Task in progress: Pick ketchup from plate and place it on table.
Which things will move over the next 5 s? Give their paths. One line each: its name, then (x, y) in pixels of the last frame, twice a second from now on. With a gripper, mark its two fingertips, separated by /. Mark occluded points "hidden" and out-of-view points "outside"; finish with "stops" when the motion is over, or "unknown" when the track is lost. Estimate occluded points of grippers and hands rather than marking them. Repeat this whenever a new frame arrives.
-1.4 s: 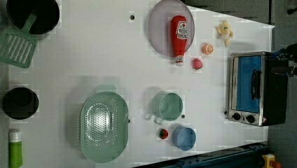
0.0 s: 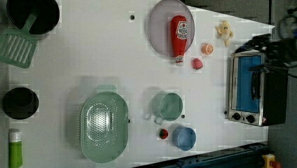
red ketchup bottle: (179, 38) (179, 38) (179, 38) (178, 35) (178, 32) (193, 34) (221, 40) (249, 46) (251, 57) (223, 75) (195, 92)
robot gripper: (235, 52)/(248, 69) (202, 47)/(216, 58) (182, 41)/(195, 47) (178, 39)/(190, 43) (173, 38)/(185, 40) (185, 40)/(197, 41) (212, 45)/(227, 47) (239, 51)/(256, 53) (241, 61)/(257, 64) (215, 77)/(228, 80) (189, 93)/(199, 95)

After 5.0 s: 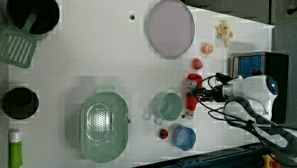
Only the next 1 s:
robot gripper: (187, 94)/(197, 97) (205, 85)/(220, 92) (257, 72)/(271, 88)

